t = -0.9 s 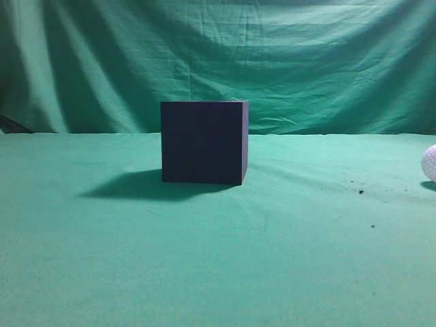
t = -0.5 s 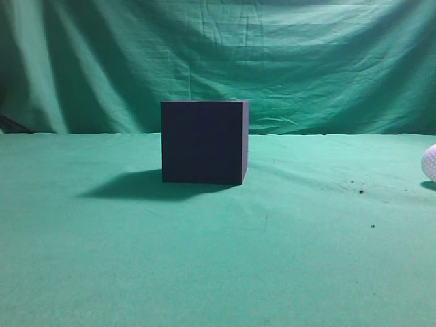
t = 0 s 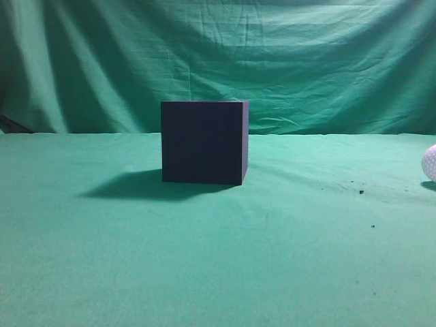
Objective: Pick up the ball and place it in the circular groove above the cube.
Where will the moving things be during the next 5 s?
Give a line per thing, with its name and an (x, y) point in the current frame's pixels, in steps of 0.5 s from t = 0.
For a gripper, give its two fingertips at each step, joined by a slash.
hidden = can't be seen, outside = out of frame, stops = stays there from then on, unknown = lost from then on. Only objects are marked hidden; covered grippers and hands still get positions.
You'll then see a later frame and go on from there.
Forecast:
white dimpled ball: (435, 163) (435, 163) (435, 163) (435, 163) (435, 163) (426, 132) (376, 91) (229, 44) (214, 89) (208, 101) (208, 101)
robot's right gripper: outside outside outside outside (434, 139)/outside (421, 171)/outside (370, 79)/(395, 80) (204, 54)/(228, 57) (196, 94)/(224, 93) (211, 11)/(227, 14) outside

